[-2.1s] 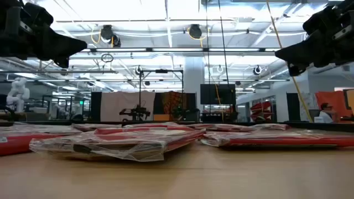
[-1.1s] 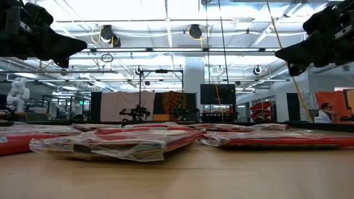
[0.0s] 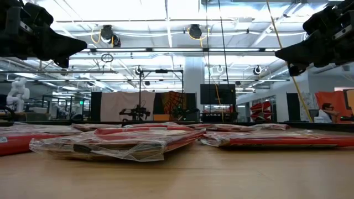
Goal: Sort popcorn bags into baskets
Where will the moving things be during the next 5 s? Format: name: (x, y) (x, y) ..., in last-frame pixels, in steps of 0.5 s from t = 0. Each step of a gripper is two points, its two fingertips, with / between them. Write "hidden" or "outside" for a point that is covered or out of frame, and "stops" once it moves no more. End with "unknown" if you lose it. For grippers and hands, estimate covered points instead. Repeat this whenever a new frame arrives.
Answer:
robot's left gripper: (87, 46)/(86, 45) (87, 46)/(86, 45) (87, 46)/(86, 45) (87, 46)/(86, 45) (87, 46)/(86, 45) (87, 46)/(86, 45) (87, 46)/(86, 45) (87, 46)/(86, 45) (87, 44)/(86, 42) (88, 51)/(87, 49) (95, 48)/(94, 46)
robot's right gripper: (279, 70)/(279, 70) (279, 70)/(279, 70) (279, 70)/(279, 70) (279, 70)/(279, 70) (286, 55)/(286, 55) (280, 83)/(280, 86) (292, 115)/(296, 124) (308, 149)/(314, 154) (303, 152)/(303, 152) (267, 121)/(267, 121) (269, 130)/(268, 133)

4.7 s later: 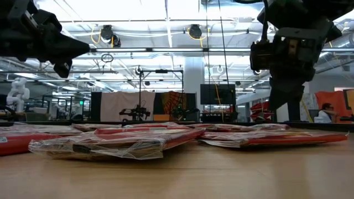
red popcorn bag: (273, 138) (273, 138) (270, 138) (266, 136) (263, 132) (258, 127) (253, 122) (248, 115) (242, 103) (240, 92) (257, 89)
robot's left gripper: (91, 49)/(90, 47) (97, 54)/(96, 52) (103, 58)/(103, 56) (129, 38)/(128, 33) (187, 69)/(191, 56) (217, 116)/(228, 104) (227, 118)/(233, 110) (230, 103)/(230, 102) (221, 69)/(221, 68) (220, 68)/(221, 67) (221, 66)/(223, 61)
robot's right gripper: (269, 119)/(269, 119) (266, 137)/(262, 139) (268, 150)/(267, 149) (254, 123)/(254, 123) (251, 119)/(251, 119) (246, 115)/(246, 115) (236, 105)/(236, 105) (236, 85)/(236, 87) (253, 49)/(253, 63) (252, 80)/(252, 87) (257, 78)/(257, 78)

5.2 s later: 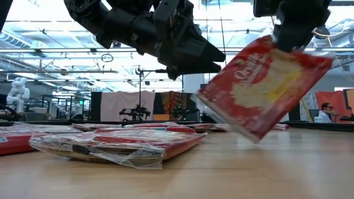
red popcorn bag: (264, 87) (310, 50) (347, 19) hidden hidden hidden hidden hidden hidden hidden hidden
robot's left gripper: (220, 69)/(224, 59) (217, 74)/(223, 58) (218, 67)/(222, 49) (216, 70)/(219, 53) stops
robot's right gripper: (275, 68)/(275, 68) (320, 0)/(320, 1) outside outside outside outside outside outside outside stops

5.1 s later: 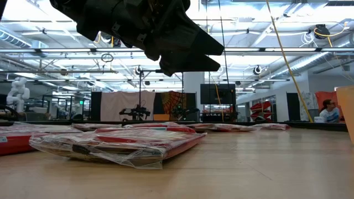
red popcorn bag: (121, 146) (121, 146) (121, 146) (121, 146) (121, 146) (121, 146) (128, 147) (163, 129) (191, 128) (187, 153) (195, 151)
robot's left gripper: (218, 67)/(220, 52) (217, 69)/(219, 54) (158, 105)/(160, 102) (113, 114)/(111, 110) (68, 108)/(44, 74) (79, 131)/(76, 111) (82, 139)/(83, 121) (117, 165)/(114, 162) (137, 138)/(137, 138) (123, 106)/(121, 105) (120, 140)/(110, 136)
robot's right gripper: outside outside (335, 83)/(337, 90) (254, 76)/(258, 80) (220, 43)/(223, 51) (222, 33)/(226, 43) (219, 37)/(222, 46) (203, 26)/(206, 34) (194, 69)/(198, 74) (200, 73)/(204, 79) (204, 70)/(207, 77)

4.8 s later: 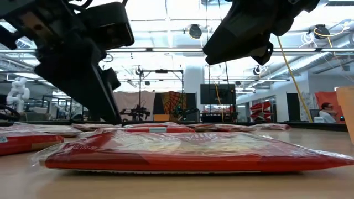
red popcorn bag: (187, 153) (207, 150) (210, 150) (182, 109) (162, 92) (164, 88) (169, 82) hidden hidden (352, 54) hidden
robot's left gripper: (117, 124)/(109, 120) (126, 159)/(113, 161) (128, 145)/(127, 145) (127, 49)/(127, 49) (122, 37)/(122, 37) (127, 27)/(127, 27) (135, 30)/(127, 20) (133, 39)/(121, 15) (110, 29)/outside (106, 26)/outside (107, 26)/outside
robot's right gripper: (203, 70)/(206, 77) (204, 70)/(206, 76) (205, 73)/(208, 80) (224, 79)/(224, 88) (223, 93)/(223, 104) (224, 99)/(224, 102) (238, 67)/(238, 67) (271, 2)/(271, 2) outside outside outside

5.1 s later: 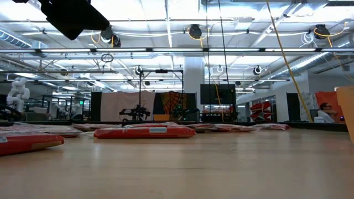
red popcorn bag: (144, 132) (144, 132) (144, 132) (144, 132) (144, 132) (144, 132) (144, 132) (148, 132) (152, 130) (152, 124) (157, 116)
robot's left gripper: (107, 26)/outside (107, 26)/outside (106, 26)/outside (108, 43)/(92, 23) (83, 82)/(67, 78) (86, 112)/(72, 119) (115, 124)/(110, 134) (116, 139)/(112, 149) (121, 145)/(121, 146) (122, 111)/(122, 111) (128, 88)/(128, 88)
robot's right gripper: outside outside outside (246, 26)/(247, 35) (185, 37)/(188, 44) (163, 62)/(167, 69) (167, 64)/(171, 70) (171, 66)/(175, 73) (173, 64)/(177, 72) (177, 68)/(180, 69) (181, 91)/(185, 85)

